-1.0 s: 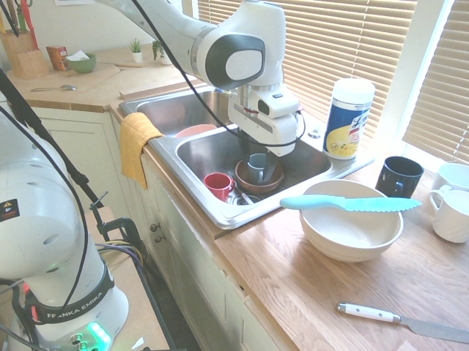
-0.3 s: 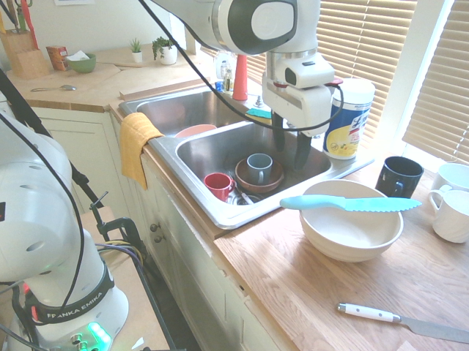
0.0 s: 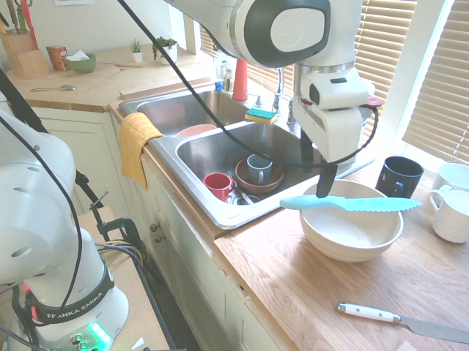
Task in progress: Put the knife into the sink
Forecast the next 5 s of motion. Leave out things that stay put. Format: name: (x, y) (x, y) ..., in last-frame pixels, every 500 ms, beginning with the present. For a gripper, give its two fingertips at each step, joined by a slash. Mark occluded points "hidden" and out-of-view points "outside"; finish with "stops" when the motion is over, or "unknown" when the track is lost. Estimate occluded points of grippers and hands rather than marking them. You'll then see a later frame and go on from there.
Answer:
light blue plastic knife: (350, 203) (350, 203) (350, 203) (349, 203) (347, 199) (334, 172) (289, 138) (253, 148) (260, 165) (266, 181) hidden
gripper: (325, 198)/(311, 174) (332, 225)/(318, 197) (332, 222)/(317, 195) (328, 210)/(319, 196) (327, 206)/(323, 200) (323, 166)/(320, 162) (281, 135)/(277, 132) (233, 142)/(229, 140) (239, 170)/(235, 168) (265, 183)/(262, 181) (261, 192)/(258, 189)

